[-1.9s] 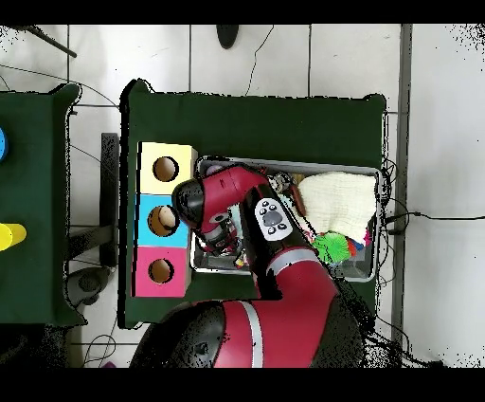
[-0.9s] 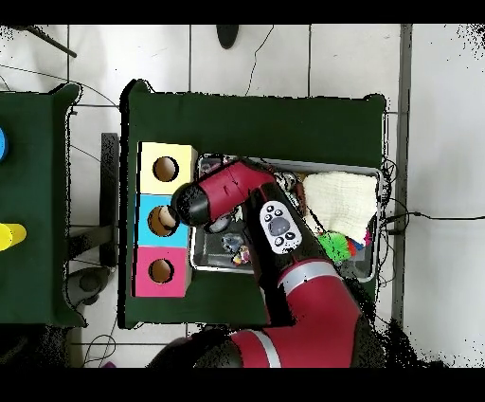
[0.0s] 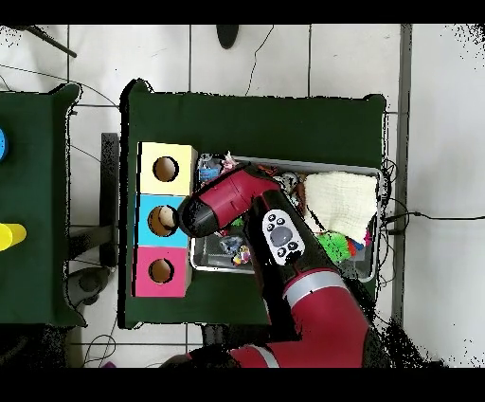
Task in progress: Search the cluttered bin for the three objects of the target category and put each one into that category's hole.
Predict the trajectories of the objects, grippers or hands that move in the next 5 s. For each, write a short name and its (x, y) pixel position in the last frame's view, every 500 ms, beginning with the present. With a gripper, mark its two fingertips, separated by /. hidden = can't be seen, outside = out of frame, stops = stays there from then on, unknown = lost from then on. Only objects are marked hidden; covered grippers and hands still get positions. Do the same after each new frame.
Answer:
gripper: (215, 195)/(225, 185) (218, 201)/(228, 191) (228, 225)/(238, 215) (230, 226)/(242, 217) (231, 233)/(242, 224) (226, 243)/(237, 235) (228, 243)/(239, 235) (227, 243)/(238, 235) (227, 242)/(238, 234) (223, 231)/(234, 223) (219, 227)/(230, 218)

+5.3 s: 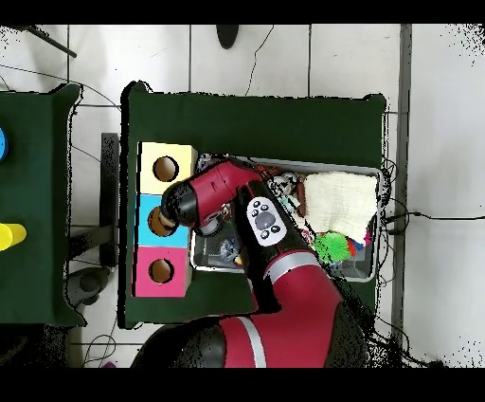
crumpled clear plastic bottle: (230, 250) hidden hidden hidden hidden (230, 250) (230, 250) (229, 250) (227, 251) (220, 250) (216, 250)
gripper: (218, 226)/(228, 217) (217, 230)/(228, 220) (218, 229)/(228, 220) (221, 226)/(231, 216) (225, 230)/(235, 221) (230, 231)/(240, 222) (236, 228)/(247, 220) (237, 234)/(247, 225) (235, 238)/(246, 230) (234, 244)/(245, 237) (233, 255)/(245, 248)

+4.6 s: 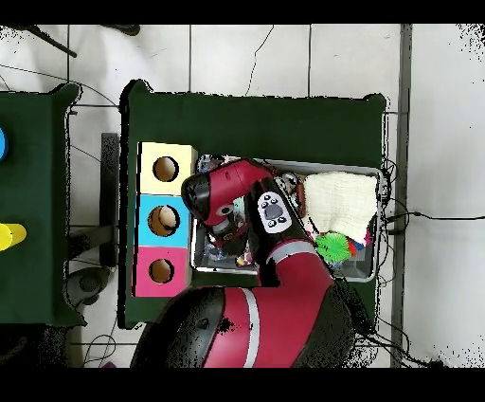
gripper: (233, 249)/(245, 242) (234, 255)/(246, 249) (239, 252)/(240, 252) (238, 252)/(238, 252) (233, 249)/(233, 249) (229, 227)/(229, 227) (232, 218)/(232, 218) (236, 215)/(236, 215) (244, 208)/(244, 208) (242, 204)/(242, 204) (222, 209)/(222, 209)

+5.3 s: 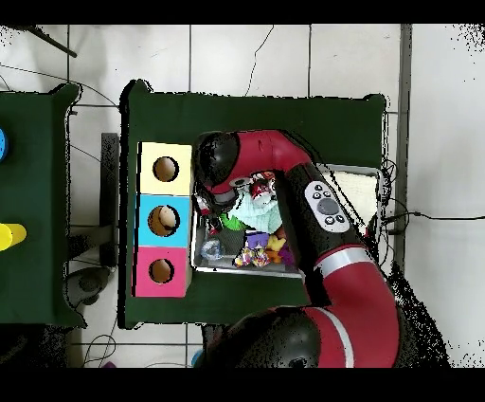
gripper: (216, 215)/(216, 215) (217, 220)/(217, 220) (216, 201)/(216, 201) (219, 216)/(219, 216) (218, 237)/(218, 237) (219, 238)/(219, 238) (223, 239)/(223, 239) (222, 243)/(222, 243) (215, 250)/(226, 242) (215, 250)/(226, 243) (218, 251)/(229, 244)

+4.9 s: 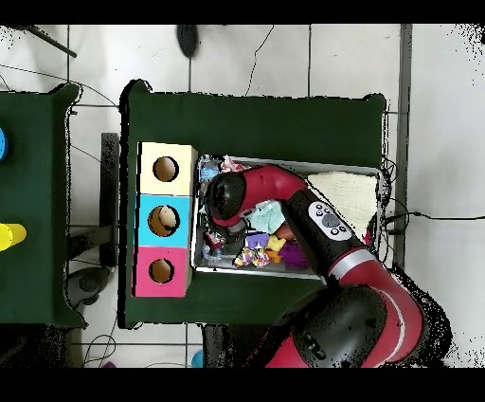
gripper: (218, 250)/(228, 243) (219, 251)/(229, 245) (219, 247)/(221, 246) (217, 239)/(217, 239) (211, 239)/(211, 239) (208, 243)/(215, 238) (206, 246)/(216, 238) (208, 240)/(218, 232) (215, 236)/(225, 228) (218, 242)/(228, 233) (222, 251)/(232, 242)

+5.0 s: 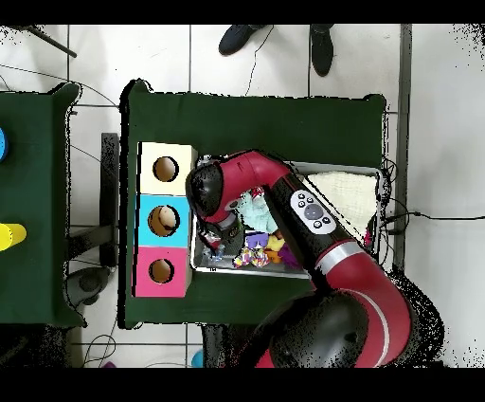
gripper: (221, 251)/(232, 242) (220, 252)/(230, 244) (221, 251)/(232, 243) (218, 252)/(229, 244) (215, 252)/(225, 244) (212, 246)/(222, 238) (211, 243)/(221, 236) (208, 249)/(218, 241) (209, 247)/(216, 241) (214, 241)/(214, 241) (215, 241)/(215, 241)

